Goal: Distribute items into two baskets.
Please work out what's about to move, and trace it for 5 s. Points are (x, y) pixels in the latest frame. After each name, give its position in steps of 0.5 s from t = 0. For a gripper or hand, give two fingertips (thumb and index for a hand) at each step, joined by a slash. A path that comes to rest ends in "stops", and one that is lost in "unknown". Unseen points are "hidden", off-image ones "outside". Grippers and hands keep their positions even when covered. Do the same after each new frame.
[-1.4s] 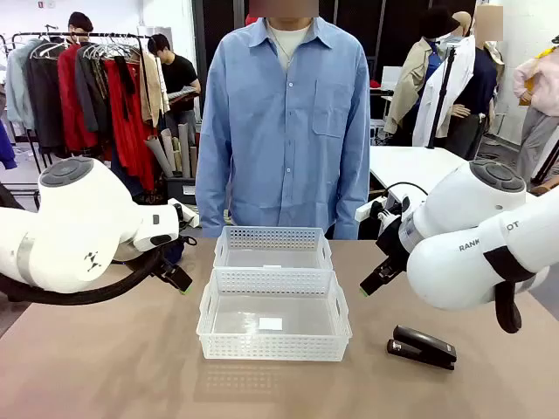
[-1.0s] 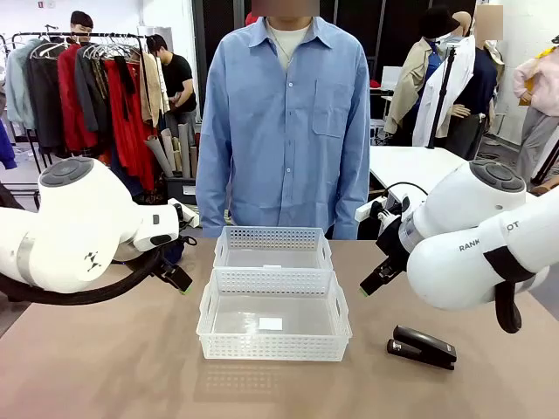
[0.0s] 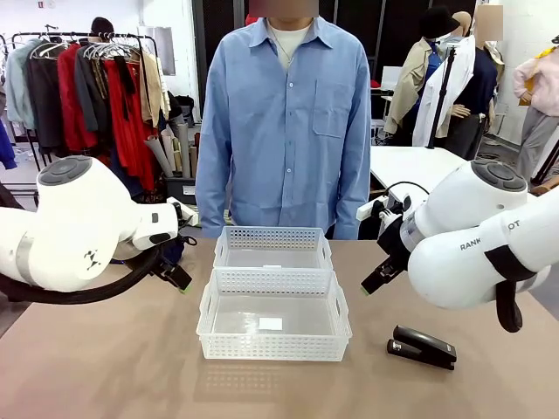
human hand: outside outside outside outside (251, 239)/(245, 250) (263, 181)/(265, 185) (251, 114)/(254, 108) (186, 151)/(163, 137) (188, 195)/(157, 199) (190, 205)/(157, 214) (188, 205)/(155, 215)
robot's left gripper: (185, 289)/(157, 272) (171, 265)/(142, 252) (142, 238)/(115, 226) (92, 219)/(72, 208) (52, 209)/(32, 200) (42, 201)/(23, 194) (40, 202)/(22, 195) (38, 202)/(20, 195) (38, 202)/(20, 195) (38, 203)/(20, 195) (40, 197)/(21, 190)
robot's right gripper: (391, 272)/(364, 290) (402, 266)/(375, 281) (430, 239)/(404, 245) (466, 223)/(440, 221) (504, 213)/(481, 206) (529, 216)/(509, 206) (529, 219)/(513, 208) (531, 222)/(514, 212) stops

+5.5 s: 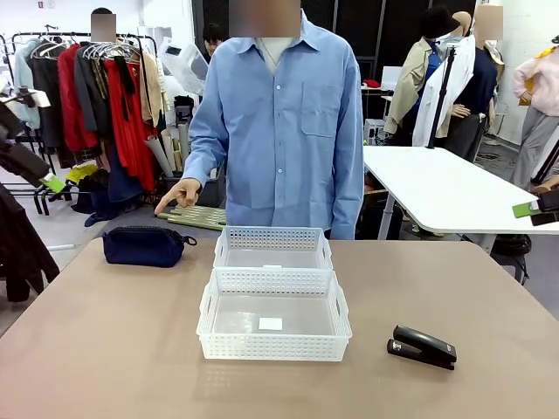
human hand: (189, 204)/(155, 214) (194, 203)/(161, 210) (199, 201)/(165, 208) (201, 200)/(167, 207) (204, 200)/(169, 208) (204, 200)/(171, 207) stops
robot's left gripper: (60, 189)/(43, 184) (83, 191)/(68, 187) (105, 199)/(94, 191) (112, 217)/(111, 205) (132, 223)/(136, 208) (133, 229)/(141, 214) (135, 231)/(145, 215) (135, 233)/(146, 217) (136, 244)/(147, 228) (135, 253)/(146, 237) (138, 255)/(146, 243)

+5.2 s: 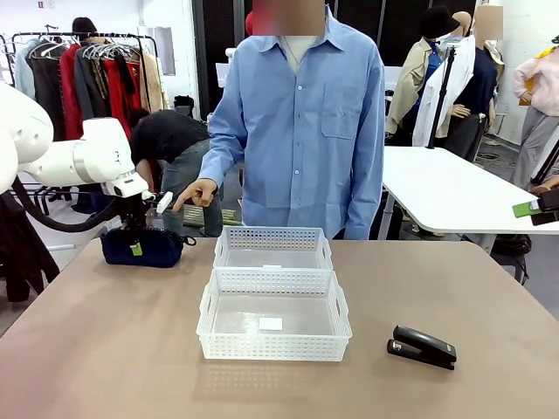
navy blue zippered pouch: (142, 247) (140, 248) (139, 249) (133, 223) (114, 198) (98, 188) (86, 179) stops
human hand: (205, 204)/(174, 211) (236, 229)/(228, 229) outside outside outside outside outside outside (288, 147)/(290, 146) (289, 183)/(275, 190) (288, 193)/(271, 204)
robot's left gripper: (139, 254)/(144, 246) (141, 252)/(142, 251) (140, 252)/(141, 251) (138, 229)/(138, 228) (116, 191)/(116, 190) (99, 173)/(100, 172) (94, 181)/(94, 180) stops

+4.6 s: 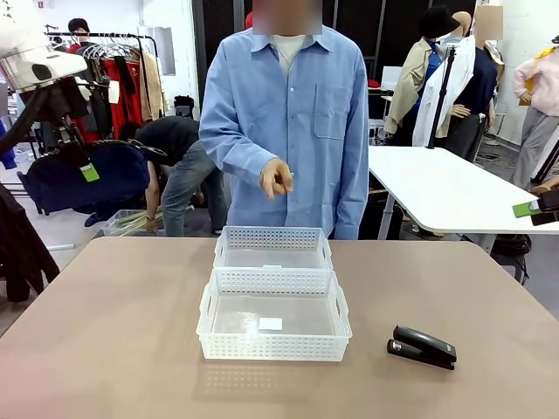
navy blue zippered pouch: (86, 177) (86, 177) (86, 177) (89, 178) (102, 181) (115, 183) (130, 188) (150, 194) (169, 201) (178, 204) (146, 201)
human hand: (289, 190)/(272, 199) (288, 194)/(271, 205) (287, 197)/(271, 210) (286, 200)/(271, 215) (286, 200)/(271, 214) (287, 199)/(271, 214) (287, 197)/(273, 210) (287, 190)/(277, 200) (286, 184)/(280, 191) (293, 155)/(281, 142) (300, 116)/(275, 79)
robot's left gripper: (94, 179)/(94, 178) (94, 179)/(94, 178) (94, 179)/(94, 178) (94, 179)/(94, 178) (97, 180)/(97, 179) (114, 182)/(114, 181) (138, 192)/(139, 192) (155, 197)/(156, 197) (176, 207)/(177, 206) (187, 215)/(188, 215) (134, 191)/(134, 190)

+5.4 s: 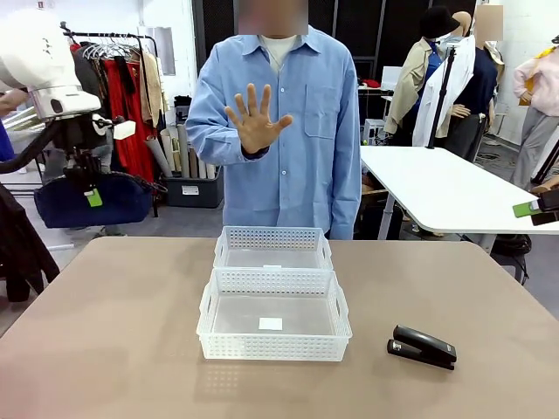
human hand: (292, 119)/(267, 85) (290, 125)/(267, 94) (293, 128)/(271, 97) (299, 131)/(279, 99) (303, 133)/(284, 101) (304, 134)/(286, 103) (299, 149)/(290, 131) (293, 190)/(288, 200) (295, 221)/(274, 243) (293, 220)/(272, 246) (290, 217)/(271, 243)

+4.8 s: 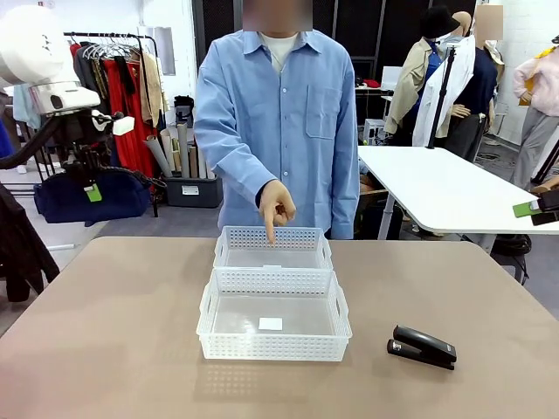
navy blue zippered pouch: (93, 196) (97, 213) (107, 247) (125, 263) (151, 268) (183, 279) (213, 282) (237, 280) (253, 286) (262, 295) (266, 311)
human hand: (291, 218)/(272, 244) (289, 216)/(270, 242) (288, 216)/(269, 242) (292, 219)/(271, 245) (296, 219)/(275, 245) (298, 221)/(277, 246) stops
robot's left gripper: (97, 200)/(98, 200) (102, 217)/(103, 216) (110, 254)/(112, 253) (126, 268)/(128, 266) (153, 270)/(154, 269) (183, 282)/(184, 281) (215, 287)/(215, 285) (241, 281)/(241, 279) (258, 289)/(257, 287) (265, 296)/(265, 295) (269, 314)/(269, 312)

